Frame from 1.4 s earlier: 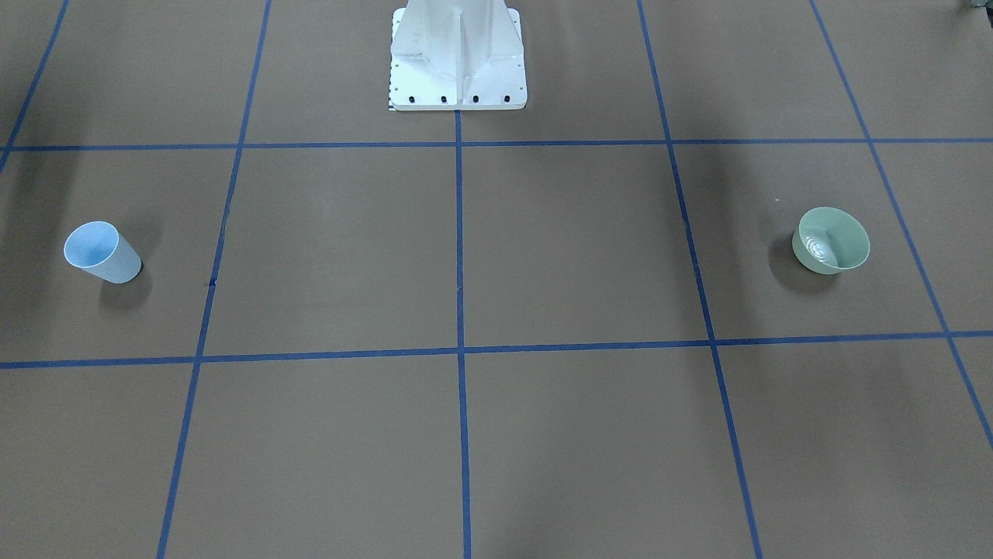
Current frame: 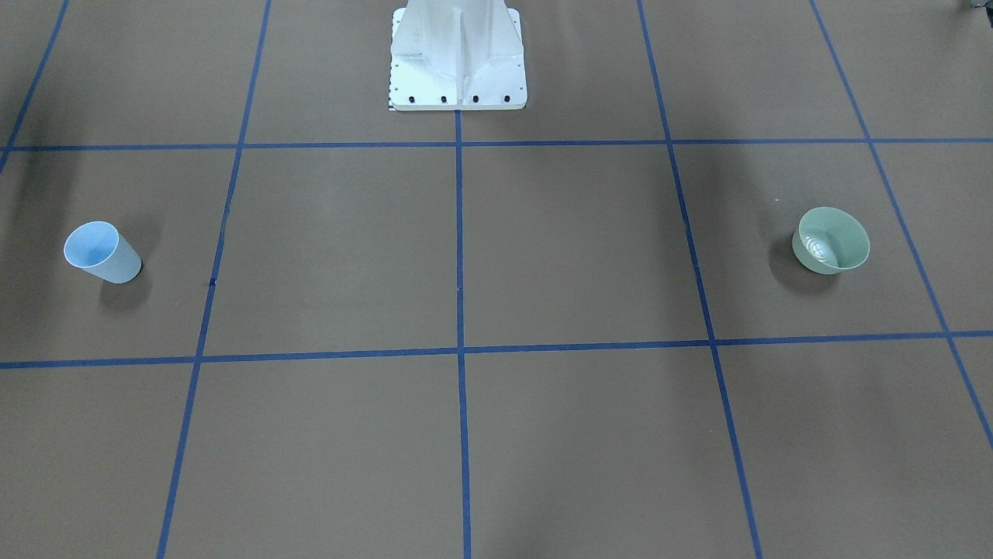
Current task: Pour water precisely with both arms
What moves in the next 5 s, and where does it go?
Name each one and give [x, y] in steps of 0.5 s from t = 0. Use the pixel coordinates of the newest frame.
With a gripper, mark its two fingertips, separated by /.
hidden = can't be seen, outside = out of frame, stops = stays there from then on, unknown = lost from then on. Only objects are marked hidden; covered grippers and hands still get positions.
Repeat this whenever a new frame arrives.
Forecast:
pale green bowl: [830, 241] [830, 241] [830, 241] [830, 241] [830, 241] [830, 241] [814, 240] [732, 246] [599, 258] [494, 265] [463, 259]
robot's left gripper: outside outside outside/[991, 255] [950, 272]/[897, 256] [909, 257]/[859, 244] [878, 252]/[845, 242] [846, 250]/[844, 249] [797, 258]/[796, 257] [640, 271]/[639, 271] [520, 277]/[519, 276] [493, 268]/[491, 267]

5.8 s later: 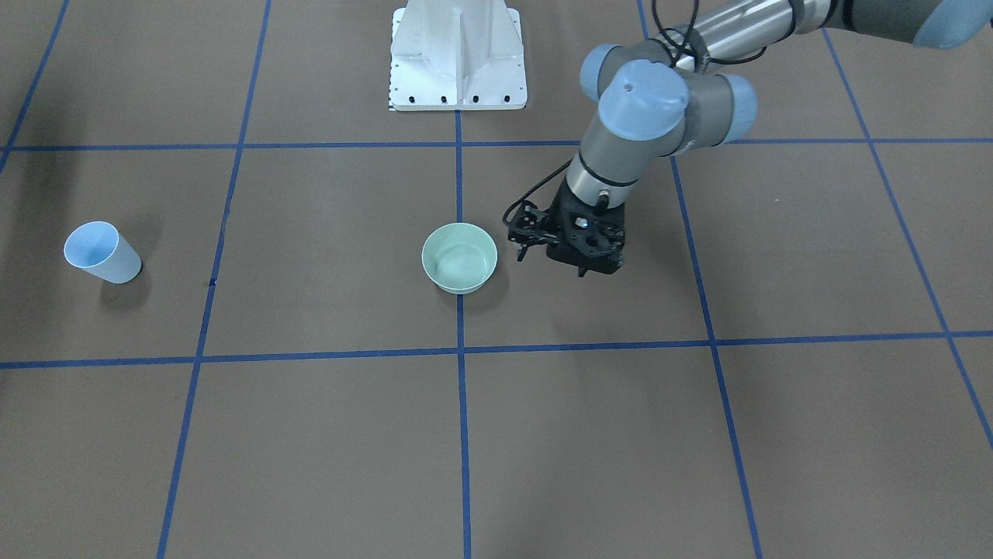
light blue cup: [102, 252] [102, 252] [102, 252] [102, 252] [102, 252] [102, 253] [101, 256] [99, 259] [90, 261] [81, 264] [83, 265]
robot's left gripper: [576, 273]/[522, 258] [810, 277]/[745, 254] outside outside outside outside outside outside stops
robot's right gripper: outside outside outside [83, 187]/[20, 178] [144, 199]/[87, 181] [147, 219]/[95, 197] [140, 246]/[93, 224] [141, 267]/[95, 244] [129, 274]/[83, 250] [106, 282]/[68, 261] [88, 288]/[52, 268]

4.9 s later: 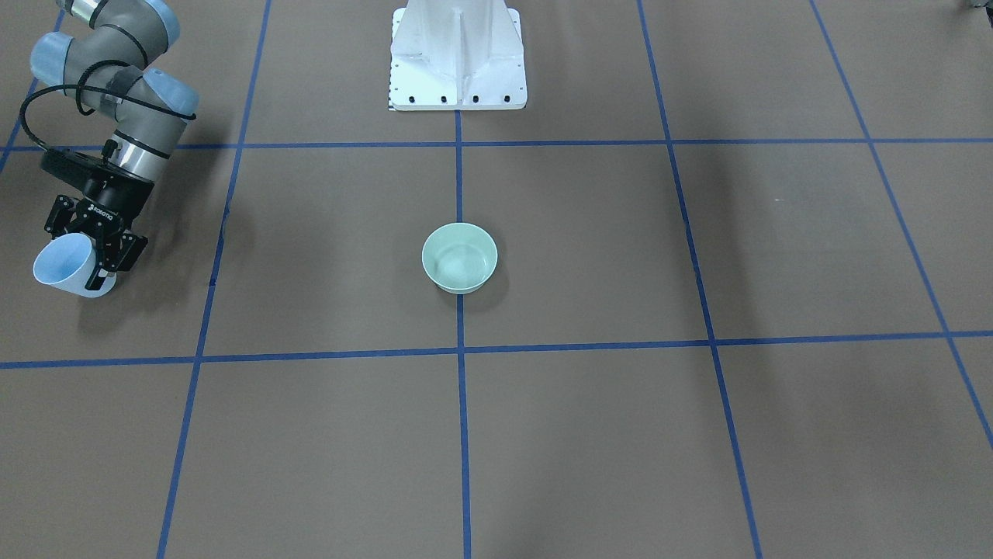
light blue cup: [73, 266] [138, 263] [203, 261] [268, 258] [319, 243] [368, 226] [401, 215] [408, 213] [415, 211] [422, 212] [429, 212]
robot's right gripper: [92, 287]/[57, 267] [91, 299]/[51, 278] [191, 300]/[146, 286] [311, 274]/[262, 273] [394, 233]/[356, 252] [418, 213]/[389, 239] [423, 213]/[395, 239] [424, 205]/[395, 231] [426, 201]/[396, 225] [427, 193]/[395, 216] [435, 200]/[403, 221]

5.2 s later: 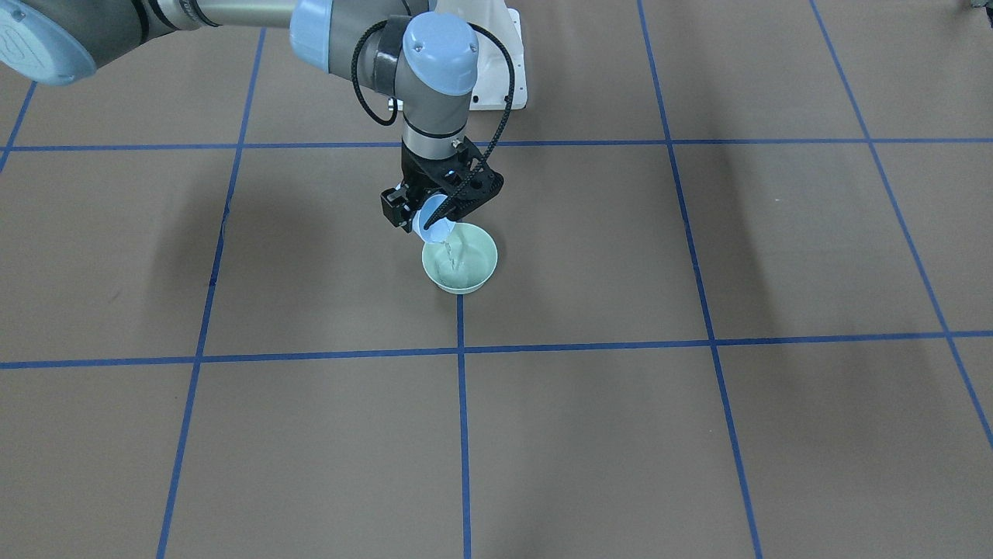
light blue cup: [431, 213] [434, 204] [439, 194] [444, 186] [448, 182] [452, 178] [450, 173] [436, 171] [392, 183] [333, 190] [275, 197]
robot's right gripper: [439, 203]/[407, 224] [442, 196]/[409, 215] [449, 187]/[415, 204] [454, 182]/[420, 197] [457, 173]/[424, 186] [460, 174]/[427, 186] [461, 168]/[428, 181] [439, 166]/[403, 182] [395, 169]/[354, 188] [363, 185]/[313, 197] [315, 209]/[263, 206]

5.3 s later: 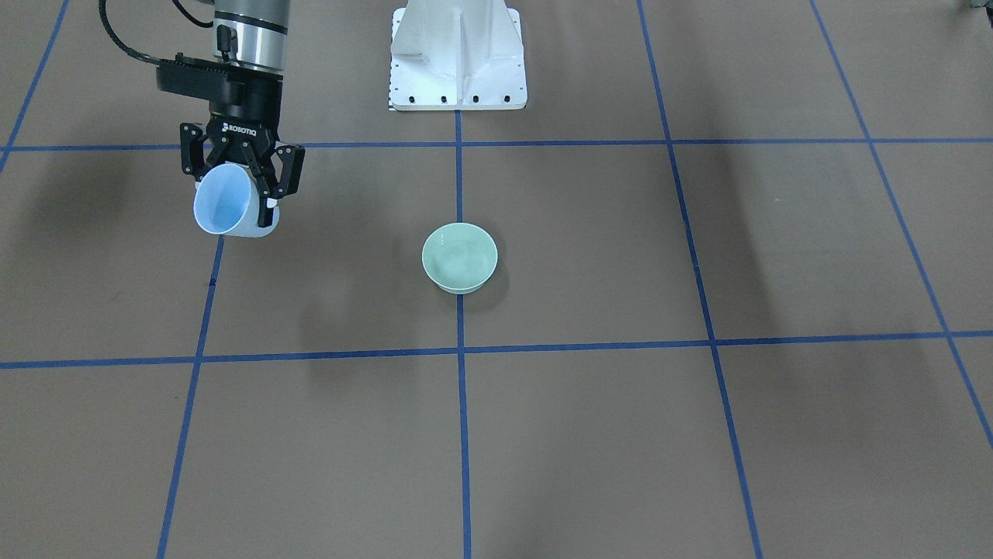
light blue cup: [234, 202] [174, 213] [149, 228] [130, 243] [111, 259] [104, 266] [100, 271] stops
robot's right gripper: [269, 225]/[219, 214] [198, 236]/[153, 220] [163, 260]/[122, 241] [144, 272]/[104, 251] [134, 280]/[96, 260] [115, 291]/[77, 270] [108, 298]/[59, 270] [80, 303]/[27, 274] [57, 313]/outside outside outside

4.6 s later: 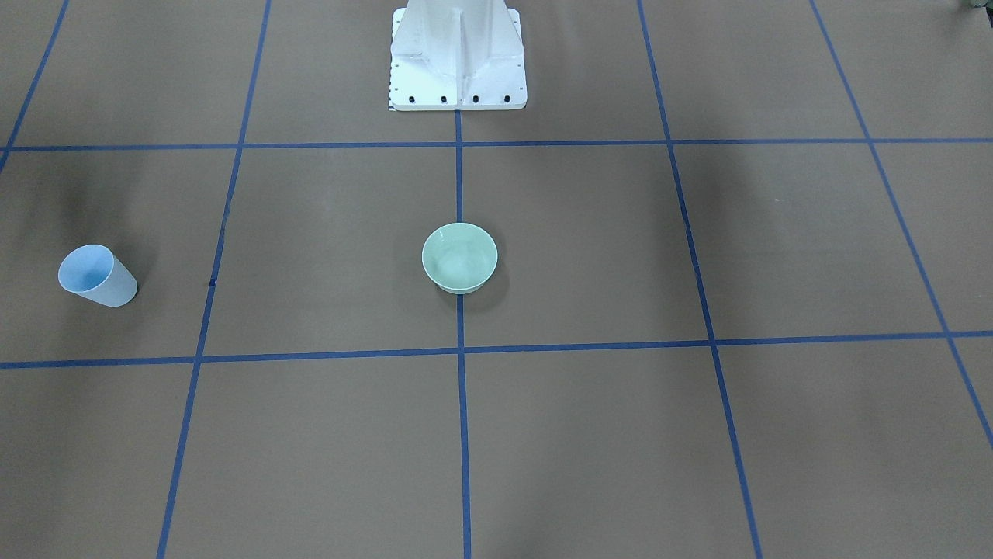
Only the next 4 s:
robot's left gripper: outside outside [935, 287]/[872, 257] [742, 272]/[686, 248] [592, 243]/[537, 235] [509, 224]/[457, 225] [506, 241]/[463, 243] [509, 258]/[482, 259] [490, 255]/[489, 255]

